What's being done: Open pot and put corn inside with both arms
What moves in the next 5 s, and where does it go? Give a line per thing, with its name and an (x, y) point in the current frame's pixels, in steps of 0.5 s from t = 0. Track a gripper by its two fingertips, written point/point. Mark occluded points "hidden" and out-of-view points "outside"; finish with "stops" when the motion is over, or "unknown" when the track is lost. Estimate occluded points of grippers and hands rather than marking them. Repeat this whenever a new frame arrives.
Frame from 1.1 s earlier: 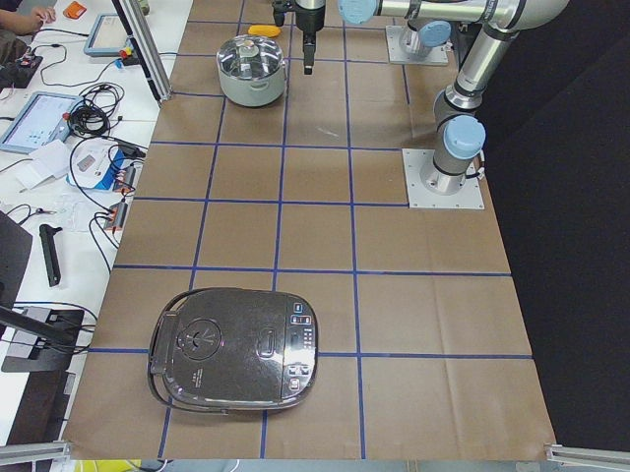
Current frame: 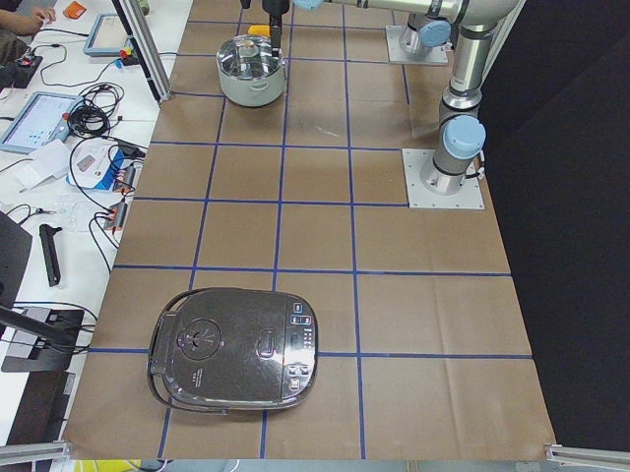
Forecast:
glass pot lid: (250, 56) (250, 56) (250, 56) (250, 56) (250, 56) (250, 55) (247, 84) (245, 113) (243, 139) (244, 161) (243, 171)
yellow corn cob: (264, 30) (264, 30) (264, 30) (264, 30) hidden hidden hidden hidden hidden (253, 71) hidden
left gripper: (276, 57)/(276, 50) (266, 57)/(266, 50) (256, 56)/(256, 50) (247, 56)/(247, 49) (247, 54)/(247, 48) (248, 52)/(248, 47) (243, 80)/(243, 75) (238, 109)/(238, 104) (236, 136)/(236, 130) (238, 159)/(238, 153) (238, 159)/(238, 151)

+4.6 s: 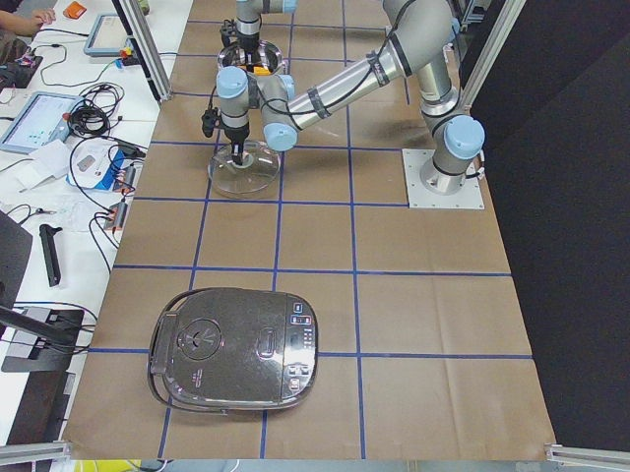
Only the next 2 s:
left gripper: (238, 164)/(238, 158) (237, 157)/(237, 149) (256, 128)/(256, 120) (277, 95)/(277, 88) (290, 75)/(290, 68)
right gripper: (250, 73)/(250, 68) (247, 54)/(247, 48) outside outside outside

